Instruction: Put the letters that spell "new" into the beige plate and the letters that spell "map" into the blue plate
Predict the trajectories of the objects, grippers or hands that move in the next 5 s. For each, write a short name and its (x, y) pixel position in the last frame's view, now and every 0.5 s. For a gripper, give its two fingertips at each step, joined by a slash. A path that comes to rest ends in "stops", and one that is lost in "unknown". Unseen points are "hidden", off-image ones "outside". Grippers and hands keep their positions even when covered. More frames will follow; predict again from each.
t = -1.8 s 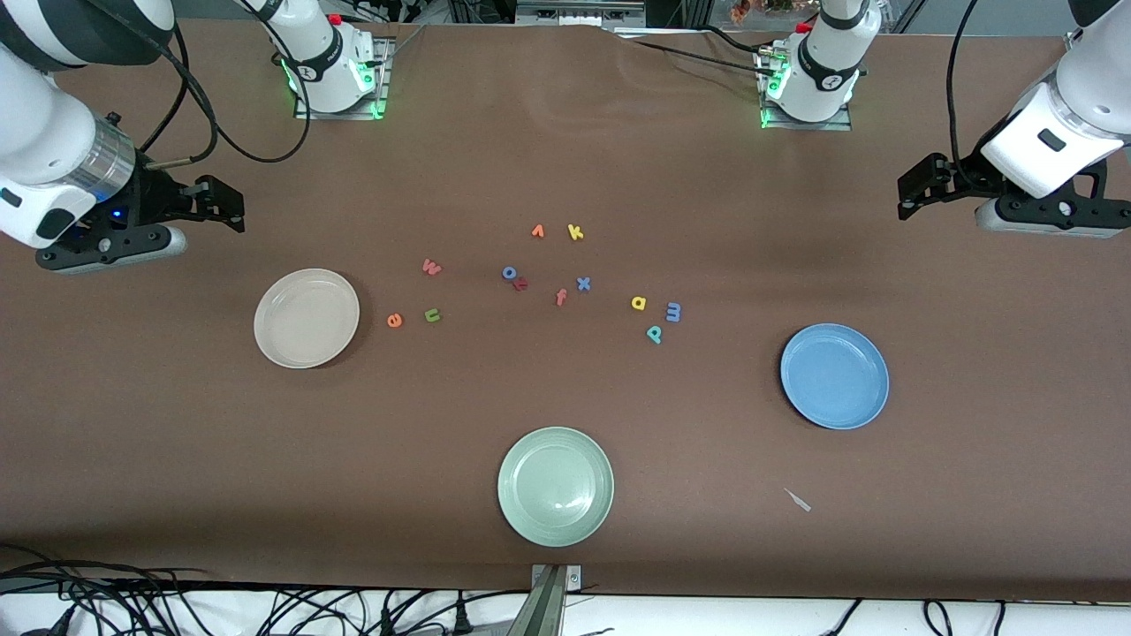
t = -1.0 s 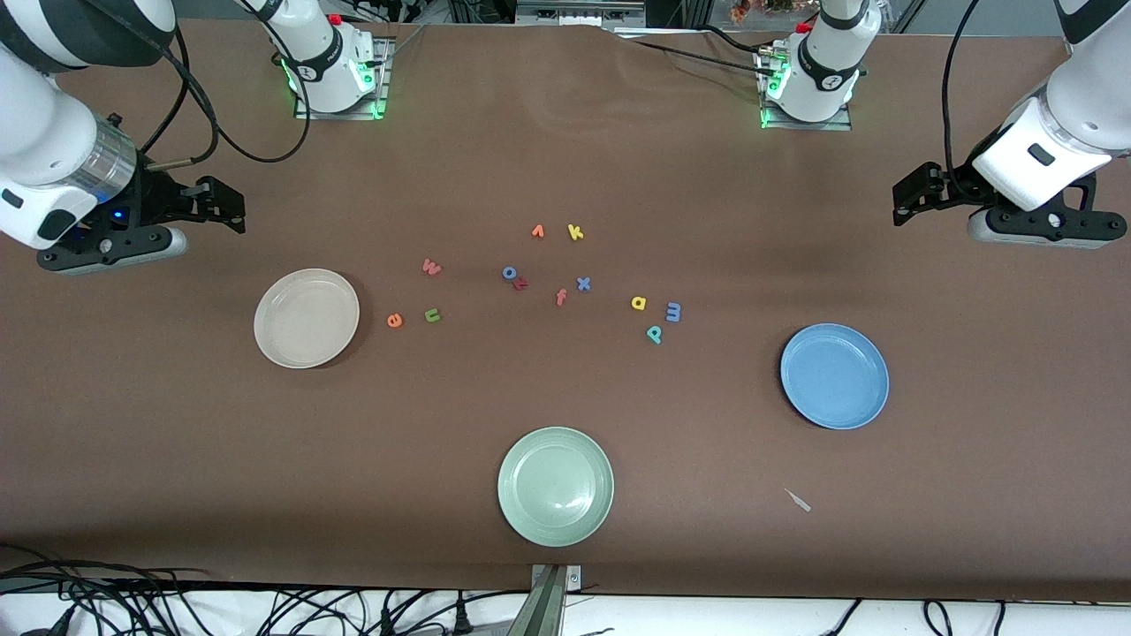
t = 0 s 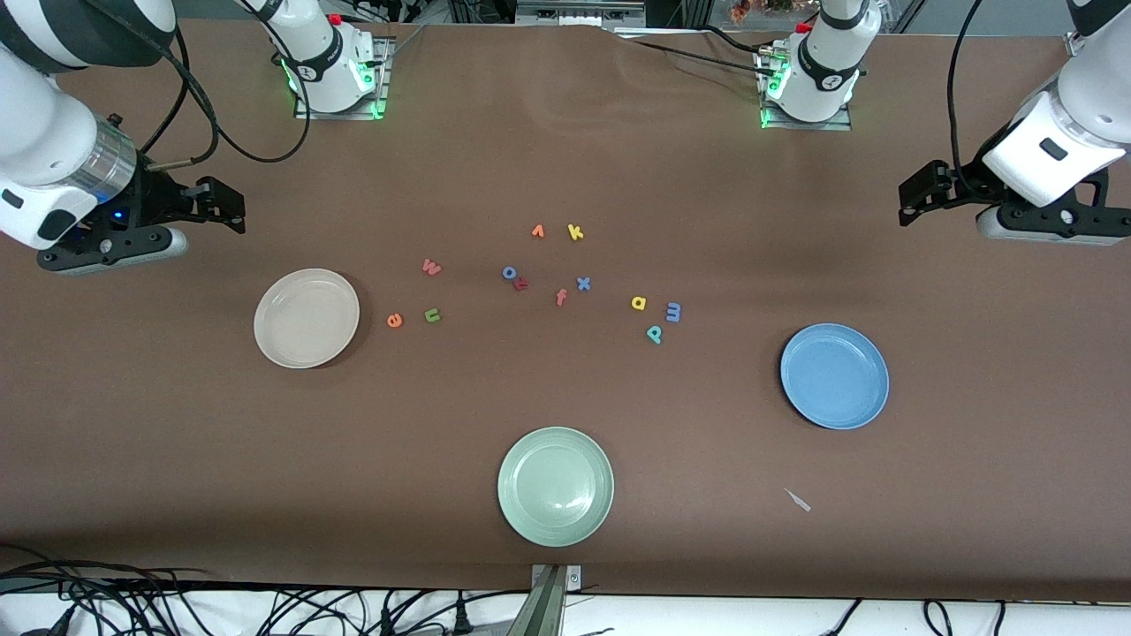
robot's left gripper: (902, 221)/(972, 225) (907, 222)/(978, 226) (899, 223)/(969, 229) (884, 230)/(953, 236) (800, 252)/(862, 263) (706, 282)/(760, 293) (654, 296)/(702, 303) (651, 302)/(696, 310) (656, 306)/(685, 311) (666, 307)/(678, 309) (718, 313)/(732, 314)
robot's right gripper: (172, 242)/(240, 228) (172, 242)/(240, 229) (182, 248)/(248, 234) (215, 265)/(277, 252) (313, 288)/(369, 277) (353, 321)/(403, 310) (368, 333)/(415, 322) (369, 340)/(414, 328) (372, 335)/(416, 324) (374, 329)/(416, 317) (379, 327)/(418, 316)

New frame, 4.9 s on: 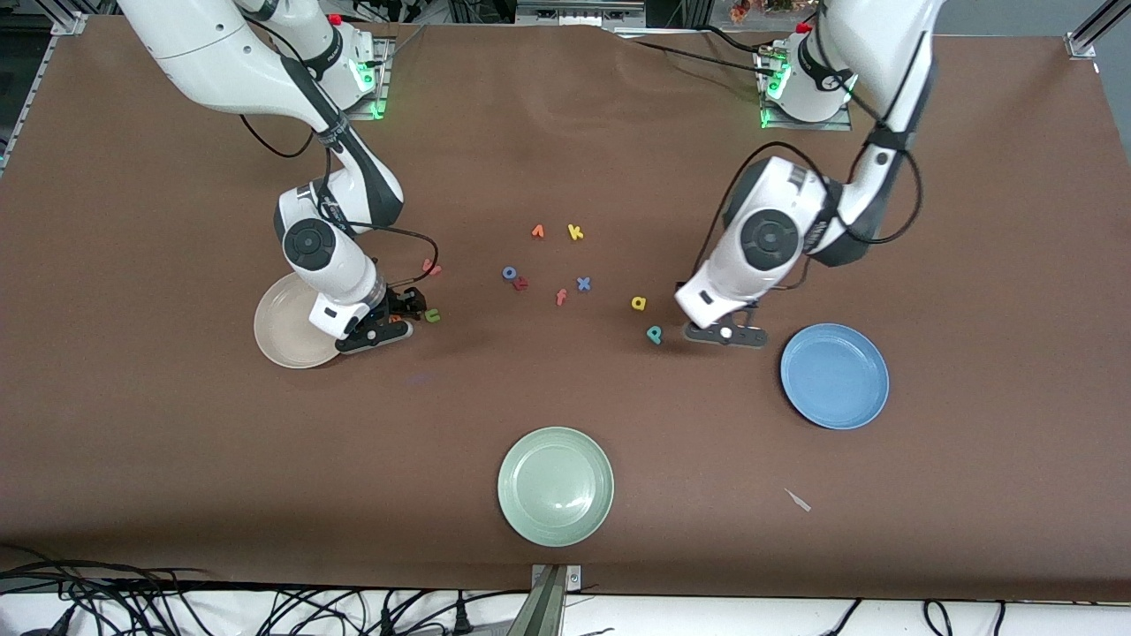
orange letter e: (394, 320) hidden hidden hidden hidden hidden hidden hidden (325, 327) stops
robot's left gripper: (696, 306)/(710, 308) (793, 334)/(807, 337) (804, 344)/(817, 347) (793, 346)/(830, 354) (729, 331)/(778, 337) (645, 320)/(692, 313) (627, 331)/(667, 324) (636, 330)/(654, 326) (635, 330)/(663, 326) (641, 331)/(668, 328) (646, 332)/(668, 330)
robot's right gripper: (376, 327)/(416, 316) (385, 326)/(419, 316) (386, 326)/(416, 316) (384, 326)/(400, 320) (376, 327)/(389, 323) (321, 335)/(335, 329) (315, 330)/(330, 324) (315, 331)/(356, 317) (384, 312)/(425, 305) (410, 312)/(446, 304) (416, 312)/(448, 305)

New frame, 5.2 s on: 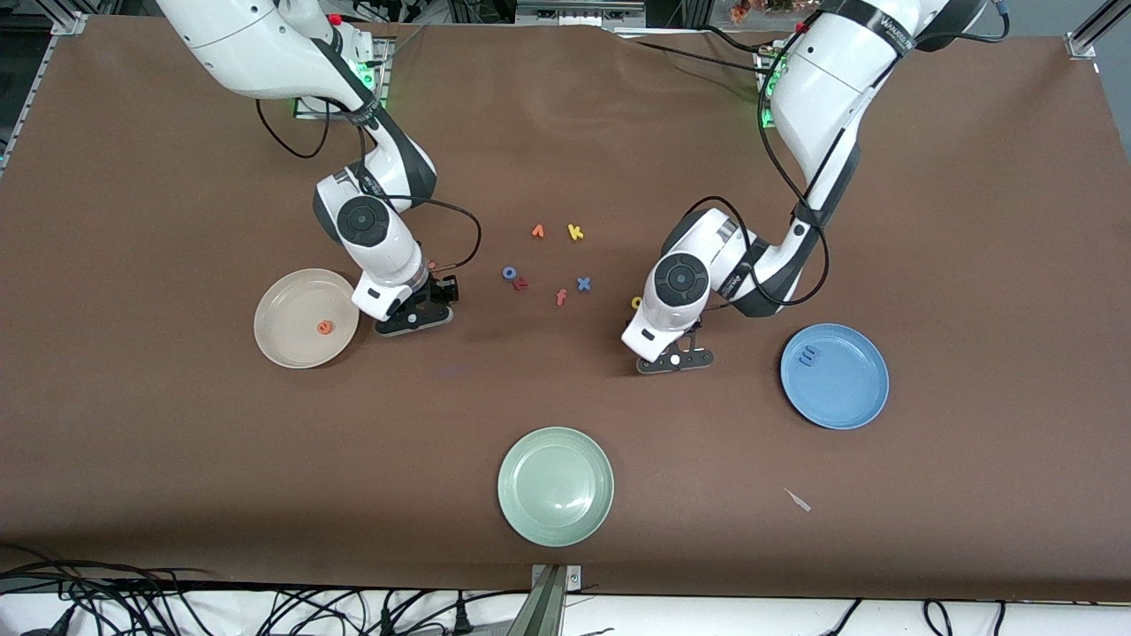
robot's left gripper: (652, 333)/(664, 332) (672, 336)/(677, 335) (742, 344)/(747, 344) (825, 353)/(831, 354) (813, 352)/(846, 360) (704, 323)/(753, 322) (620, 287)/(666, 290) (621, 294)/(661, 297) (629, 297)/(643, 298) (652, 303)/(665, 304) (757, 325)/(772, 328)
robot's right gripper: (417, 313)/(447, 306) (422, 314)/(439, 310) (413, 318)/(426, 314) (354, 323)/(367, 319) (318, 314)/(336, 308) (330, 309)/(370, 298) (391, 284)/(430, 277) (410, 271)/(448, 264) (417, 268)/(453, 261) (421, 268)/(452, 262) (423, 271)/(441, 267)

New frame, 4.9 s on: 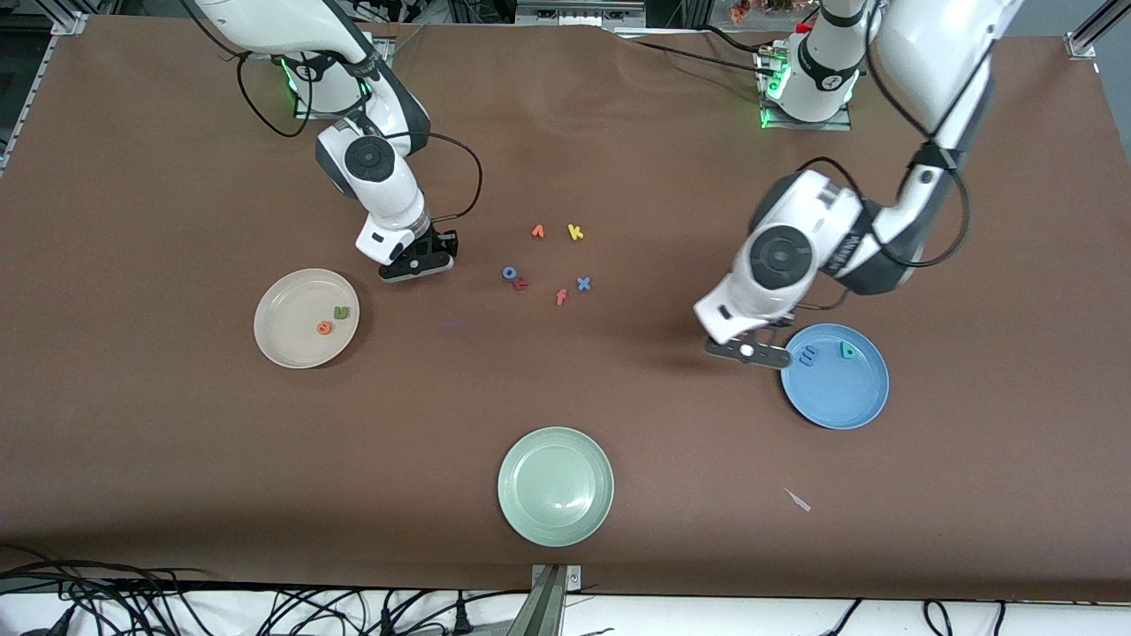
robot's left gripper: (732, 318)/(746, 321) (815, 349)/(830, 352) (798, 358)/(838, 367) (802, 340)/(858, 347) (851, 297)/(920, 301) (891, 244)/(966, 242) (891, 213)/(958, 213) (894, 211)/(963, 213) (906, 212)/(975, 215) stops
robot's right gripper: (420, 270)/(445, 265) (422, 271)/(440, 267) (418, 274)/(435, 270) (382, 294)/(400, 288) (317, 311)/(335, 304) (293, 313)/(321, 302) (294, 316)/(338, 302) (263, 306)/(315, 292) (209, 260)/(270, 246) (210, 263)/(270, 249) (200, 265)/(261, 251)

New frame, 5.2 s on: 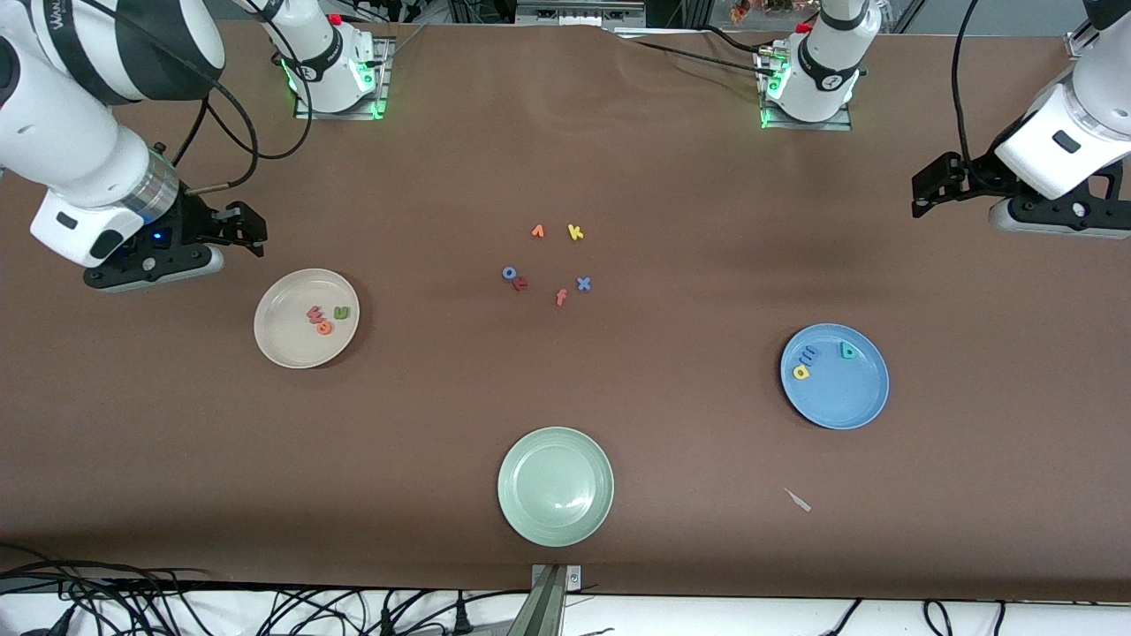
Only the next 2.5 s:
robot's right gripper: (197, 265)/(259, 252) (189, 261)/(252, 249) (192, 235)/(251, 225) (182, 235)/(245, 225) (178, 236)/(242, 226) (171, 238)/(236, 228)

